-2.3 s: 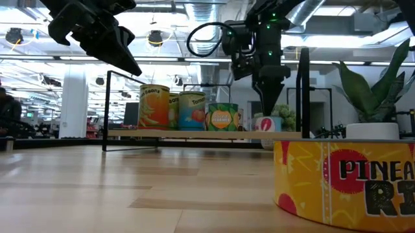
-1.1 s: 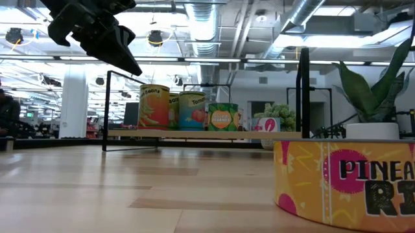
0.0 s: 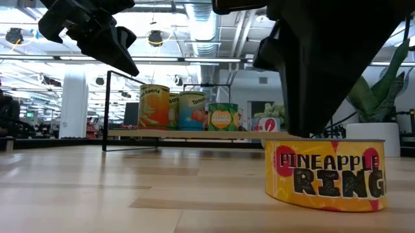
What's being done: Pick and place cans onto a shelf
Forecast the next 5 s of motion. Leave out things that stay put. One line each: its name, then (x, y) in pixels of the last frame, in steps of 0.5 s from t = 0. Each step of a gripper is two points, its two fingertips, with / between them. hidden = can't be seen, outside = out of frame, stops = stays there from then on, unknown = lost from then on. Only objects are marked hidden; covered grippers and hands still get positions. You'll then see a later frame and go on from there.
yellow pineapple rings can: (326, 175) (325, 176) (323, 176) (290, 159) (257, 111) (256, 100) (265, 108) (266, 113) (264, 120) (264, 122) (263, 123)
robot's right gripper: (315, 122)/(299, 128) (294, 132)/(285, 133) (304, 142)/(292, 143) (268, 158)/(268, 157) (255, 75)/(255, 75) (251, 91)/(251, 91) (260, 103)/(259, 103) (257, 114)/(257, 113) (256, 116)/(255, 116) (256, 116)/(255, 116) (250, 108)/(249, 107)

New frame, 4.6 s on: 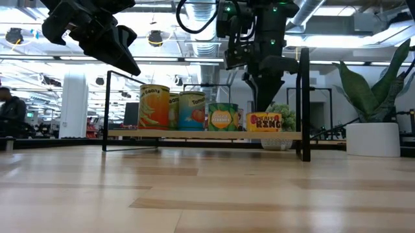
robot's left gripper: (138, 76)/(138, 76) (138, 76)/(138, 76) (136, 77)/(136, 77) (134, 80)/(134, 80) (122, 89)/(122, 89) (96, 102)/(96, 102) (77, 106)/(77, 106) (102, 90)/(102, 90) (125, 72)/(125, 72) (114, 26)/(114, 26) (109, 35)/(109, 35)
robot's right gripper: (256, 116)/(255, 116) (252, 104)/(251, 103) (253, 78)/(250, 79) (242, 67)/(240, 67) (258, 65)/(256, 65) (260, 23)/(257, 28) (282, 29)/(276, 35) (318, 20)/(310, 27) (324, 44)/(317, 50) (339, 46)/(331, 52) (342, 45)/(334, 51)

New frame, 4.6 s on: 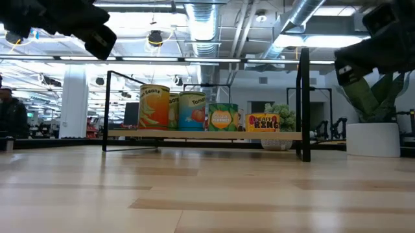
robot's left gripper: (109, 18)/(109, 18) (105, 41)/(105, 41) (93, 41)/(93, 41) (99, 45)/(99, 45) stops
robot's right gripper: (342, 46)/(334, 52) (340, 49)/(333, 54) (343, 41)/(335, 47) (343, 34)/(336, 40) (341, 43)/(335, 49) (341, 46)/(335, 52) stops

